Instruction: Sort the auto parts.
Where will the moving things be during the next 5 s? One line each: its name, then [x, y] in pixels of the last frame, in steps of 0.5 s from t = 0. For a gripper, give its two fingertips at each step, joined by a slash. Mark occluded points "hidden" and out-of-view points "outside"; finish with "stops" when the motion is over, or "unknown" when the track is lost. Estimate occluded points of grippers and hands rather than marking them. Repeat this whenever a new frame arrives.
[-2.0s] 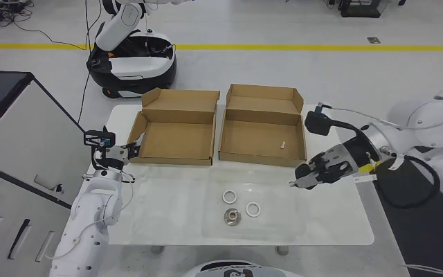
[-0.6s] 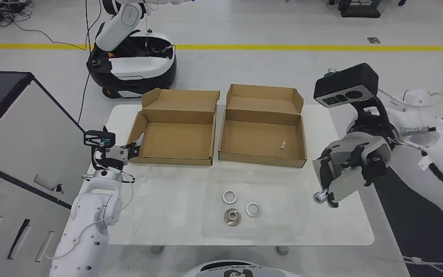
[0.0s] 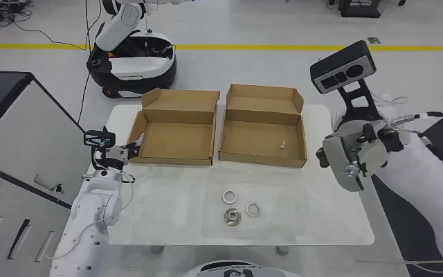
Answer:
small silver bolt: [352, 170] [367, 136] [345, 135] [323, 135] [311, 131] [329, 121] [306, 131] [316, 132] [336, 129] [336, 129] [289, 125]
robot's right gripper: [348, 175]/[346, 176] [362, 143]/[360, 144] [330, 130]/[328, 131] [295, 148]/[294, 148] [312, 137]/[310, 138] [327, 127]/[325, 128] [301, 141]/[300, 141] [316, 139]/[315, 139] [334, 136]/[333, 137] [334, 136]/[333, 137] [287, 131]/[286, 132]

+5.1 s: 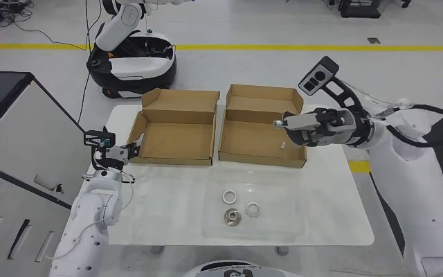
small silver bolt: [280, 124] [272, 132] [271, 126] [268, 119] [266, 124] [263, 132] [263, 138] [263, 141] [265, 147] stops
robot's right gripper: [279, 130]/[279, 130] [274, 140]/[274, 140] [273, 128]/[273, 128] [268, 122]/[269, 122] [267, 131]/[267, 131] [267, 139]/[268, 139] [267, 146]/[267, 146] [269, 149]/[269, 149] [265, 149]/[274, 149] [257, 140]/[283, 141] [254, 122]/[290, 128]

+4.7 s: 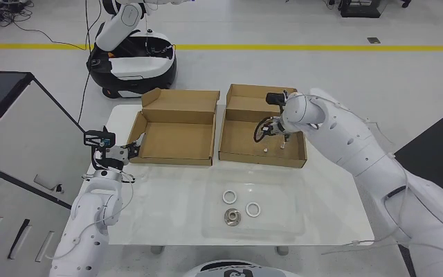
robot's left gripper: [102, 129]/[147, 135] [102, 129]/[147, 135] [102, 129]/[147, 135] [102, 129]/[147, 135] [102, 129]/[147, 135] [111, 124]/[155, 135] [141, 117]/[180, 140] [170, 113]/[202, 151] [196, 126]/[216, 172] [196, 125]/[216, 172] [214, 136]/[227, 184]
robot's right gripper: [254, 134]/[288, 136] [253, 117]/[287, 125] [270, 110]/[293, 127] [315, 105]/[320, 130] [336, 104]/[326, 131] stops

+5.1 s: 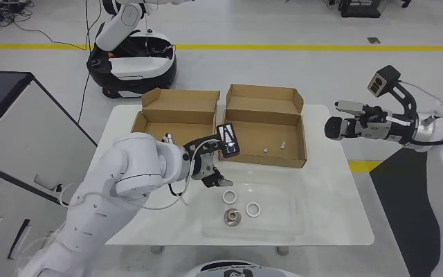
robot's left gripper: [218, 138]/[231, 188] [229, 155]/[236, 206] [240, 165]/[244, 215] [244, 173]/[248, 220] [246, 174]/[250, 221] [252, 182]/[256, 227] [252, 187]/[254, 221] [251, 193]/[252, 215] [251, 194]/[252, 214] stops

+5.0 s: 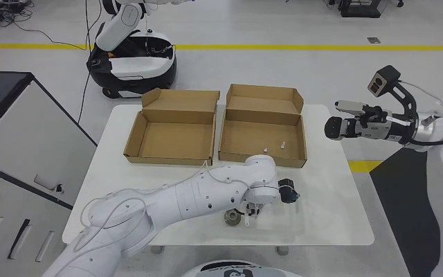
white ring: [253, 209] [253, 211] [254, 207] [255, 195] [267, 195] [261, 197] [255, 199] [256, 193] [234, 177] [192, 161] [175, 150]
robot's left gripper: [251, 197]/[252, 211] [251, 202]/[251, 210] [253, 201]/[254, 202] [254, 186]/[254, 187] [266, 188]/[266, 189] [262, 193]/[262, 194] [258, 192]/[258, 193] [261, 186]/[261, 186] [243, 169]/[243, 170] [211, 154]/[210, 154] [188, 138]/[187, 139]

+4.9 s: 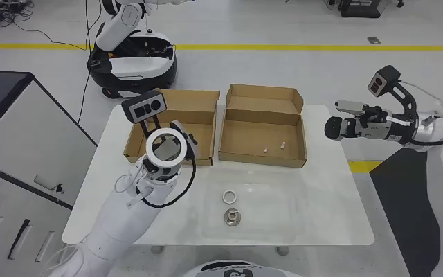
white ring: [166, 148] [213, 161] [211, 160] [209, 159] [205, 157] [179, 148] [175, 146] [179, 136] [195, 109] [211, 91] [214, 91]
robot's left gripper: [183, 137]/[182, 138] [224, 152]/[223, 153] [208, 146]/[207, 146] [184, 137]/[183, 138] [222, 150]/[222, 151] [189, 136]/[188, 136] [191, 138]/[190, 139] [191, 138]/[190, 139] [204, 89]/[204, 89] [215, 89]/[215, 89] [214, 83]/[214, 83]

